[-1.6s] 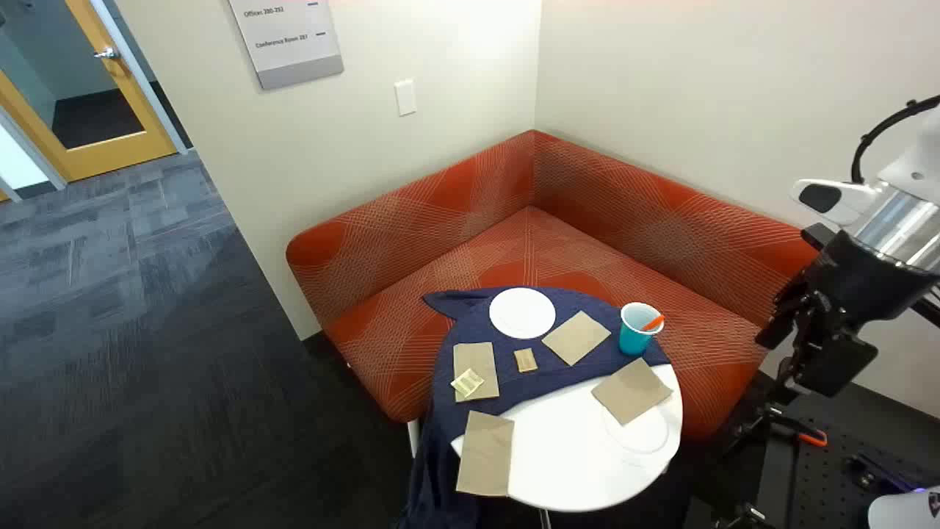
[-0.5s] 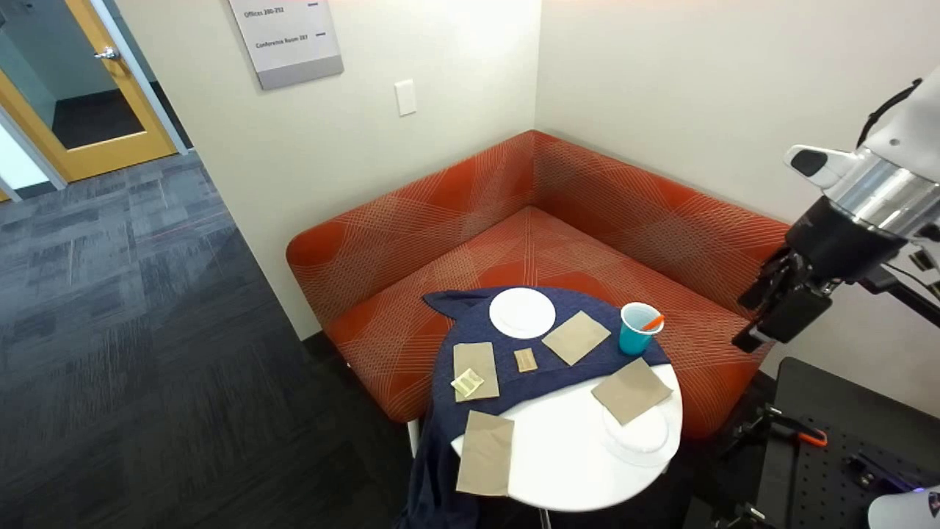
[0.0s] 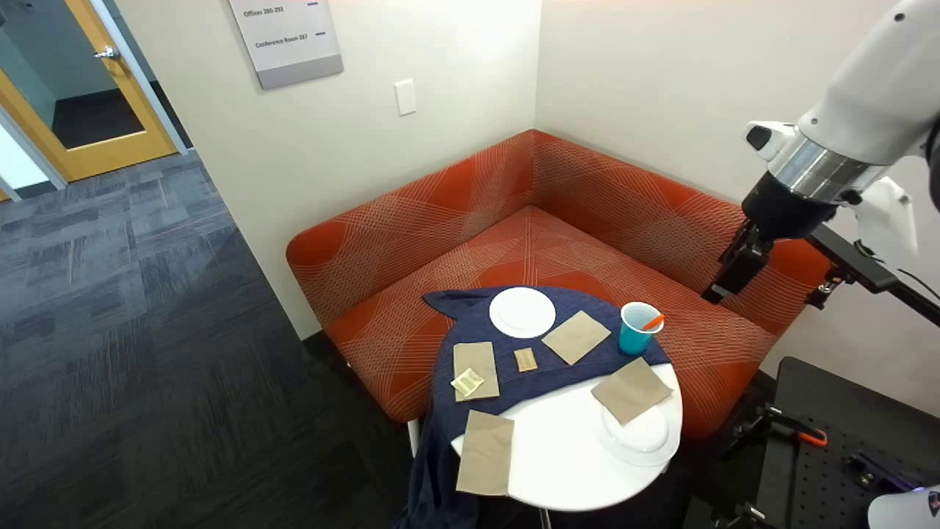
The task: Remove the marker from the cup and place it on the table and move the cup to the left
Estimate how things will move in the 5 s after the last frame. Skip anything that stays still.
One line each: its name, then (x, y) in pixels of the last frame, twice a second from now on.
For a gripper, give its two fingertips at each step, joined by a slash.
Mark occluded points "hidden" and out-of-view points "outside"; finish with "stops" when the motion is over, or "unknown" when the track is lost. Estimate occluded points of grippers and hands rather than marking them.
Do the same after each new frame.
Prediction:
gripper: (721, 264)/(707, 298) (706, 257)/(692, 292) (703, 262)/(691, 294) (699, 265)/(691, 296) (696, 264)/(689, 294) (689, 266)/(682, 296) (672, 273)/(666, 304) (666, 273)/(663, 304) (670, 286)/(669, 307) (670, 293)/(670, 311) (665, 298)/(666, 314)

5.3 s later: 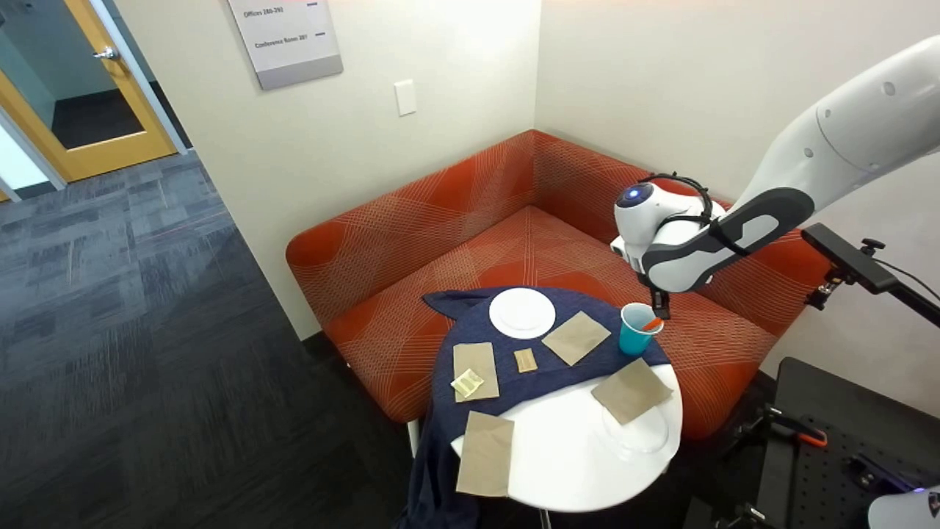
orange and gray marker: (645, 329) (645, 329) (645, 329) (645, 329) (645, 329) (646, 329) (644, 327) (641, 323) (654, 306) (668, 284) (665, 277)
gripper: (664, 300)/(665, 317) (663, 308)/(664, 324) (656, 309)/(657, 324) (649, 308)/(650, 322) (647, 309)/(648, 322) (651, 311)/(651, 323) (653, 318)/(653, 322) (649, 315)/(648, 319) (661, 295)/(660, 299) (681, 269)/(679, 273) (676, 265)/(675, 269)

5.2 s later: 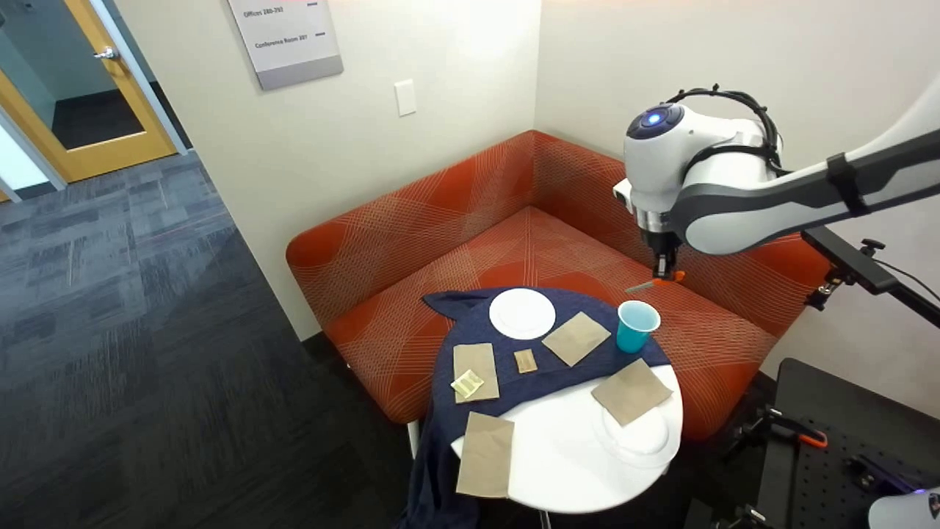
orange and gray marker: (655, 282) (634, 313) (611, 356) (596, 384) (581, 413) (572, 434) (562, 441) (562, 450) (560, 426) stops
gripper: (667, 272)/(667, 277) (652, 304)/(652, 309) (628, 343)/(629, 349) (601, 372)/(602, 379) (594, 402)/(595, 408) (586, 422)/(588, 428) (571, 430)/(572, 436) (580, 435)/(583, 445) (581, 419)/(588, 455) (588, 383)/(587, 426) (613, 346)/(603, 387)

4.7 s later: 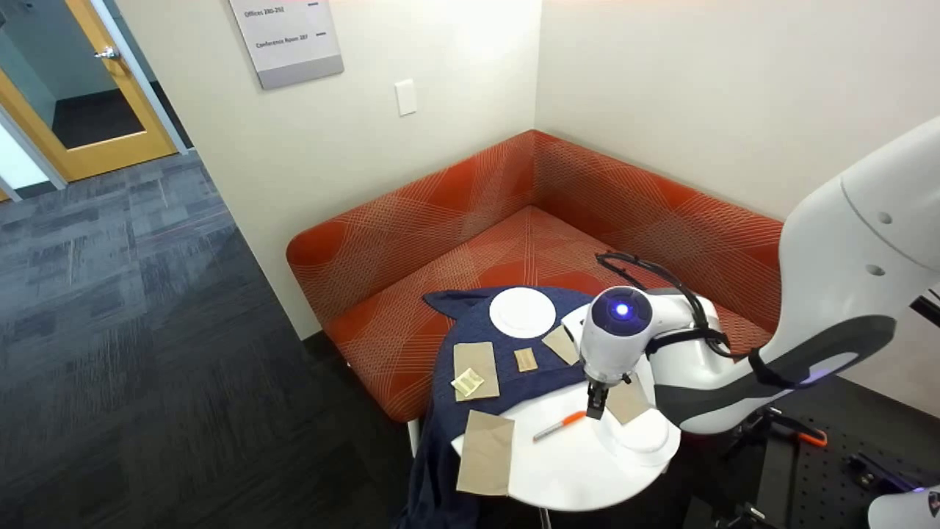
gripper: (598, 365)/(592, 407) (626, 332)/(614, 372) (641, 305)/(630, 342) (651, 281)/(644, 316) (648, 283)/(648, 315) (635, 293)/(635, 324) (635, 310)/(633, 339) (639, 318)/(636, 347) (638, 320)/(634, 348) (630, 316)/(626, 344) (637, 318)/(633, 346)

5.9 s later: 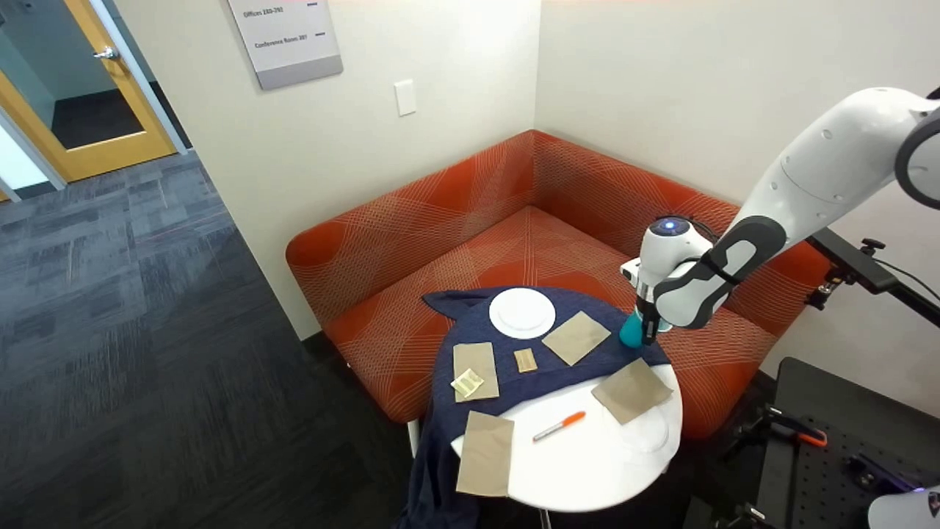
teal plastic cup: (642, 325) (637, 322) (617, 314) (591, 318) (584, 364) (576, 411) (568, 450) (561, 468) (558, 465) stops
gripper: (647, 335)/(646, 343) (641, 334)/(641, 334) (623, 315)/(623, 315) (598, 330)/(598, 330) (585, 376)/(585, 377) (581, 428)/(581, 428) (580, 456)/(580, 457) (571, 477)/(571, 478) (559, 470)/(567, 485) (550, 452)/(572, 492) (559, 436)/(584, 484)

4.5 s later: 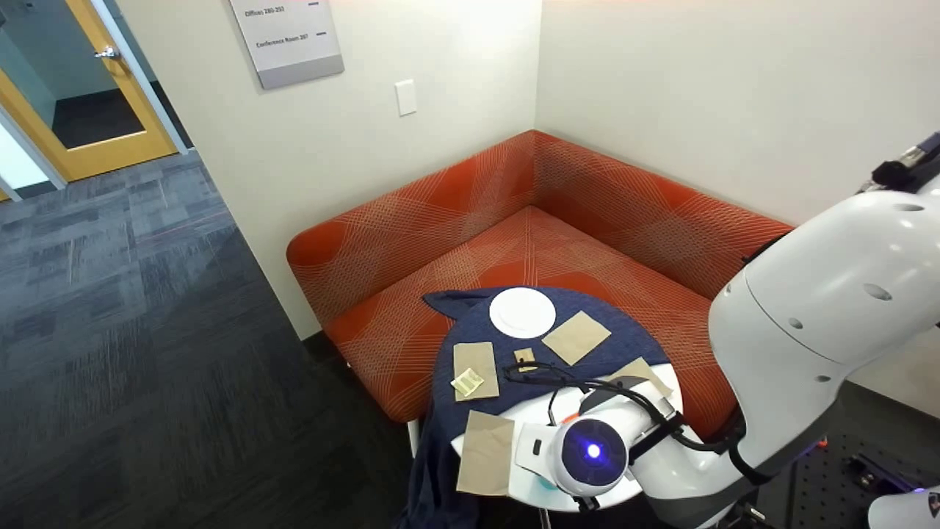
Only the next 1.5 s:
gripper: (549, 450)/(573, 491) (560, 436)/(585, 484) (566, 404)/(586, 455) (576, 365)/(590, 417)

